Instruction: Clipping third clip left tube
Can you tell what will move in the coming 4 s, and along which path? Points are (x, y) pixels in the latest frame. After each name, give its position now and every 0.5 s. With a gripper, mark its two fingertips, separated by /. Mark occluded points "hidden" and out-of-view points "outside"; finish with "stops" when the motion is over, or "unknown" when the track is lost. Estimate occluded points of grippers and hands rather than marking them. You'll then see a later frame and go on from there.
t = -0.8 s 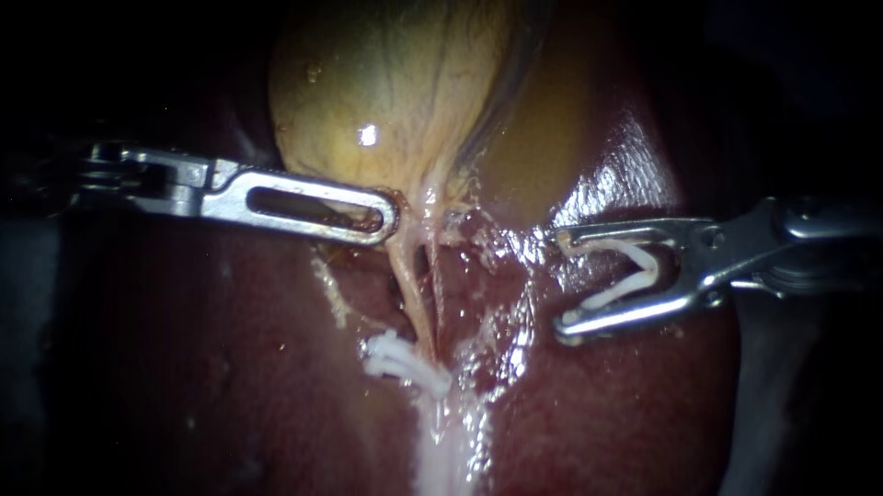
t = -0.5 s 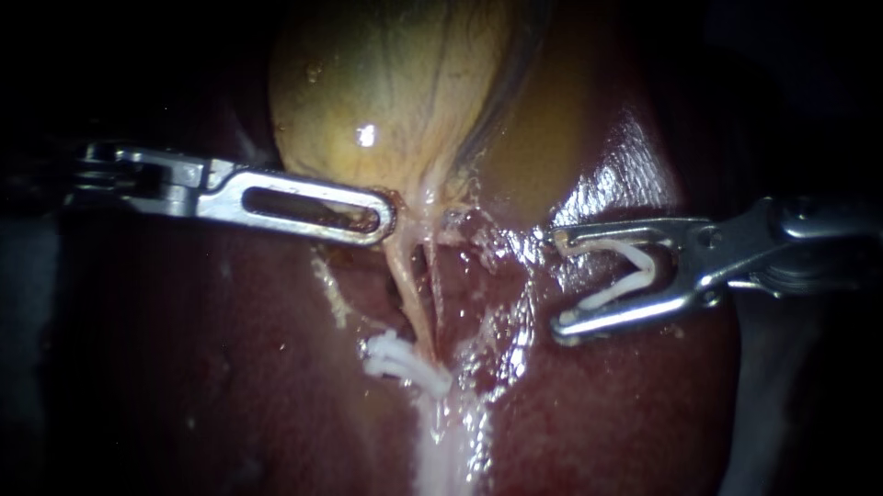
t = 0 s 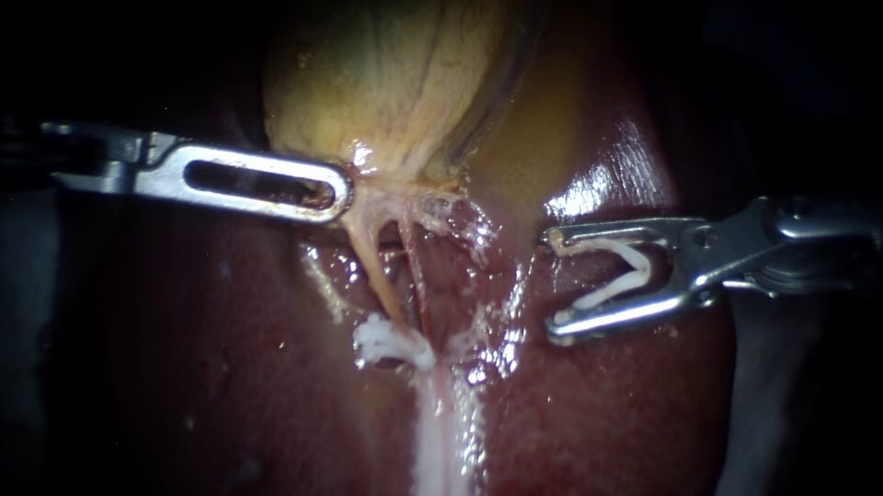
white surgical clip: (604, 277) (533, 271) (461, 265) (425, 283) (390, 292) (365, 290) (350, 285) (347, 275) (352, 267)
right gripper: (548, 238)/(548, 331) (482, 231)/(475, 319) (417, 225)/(403, 307) (391, 244)/(368, 328) (359, 254)/(332, 335) (329, 255)/(305, 330) (309, 257)/(290, 318) (301, 257)/(289, 293) (302, 256)/(298, 282)

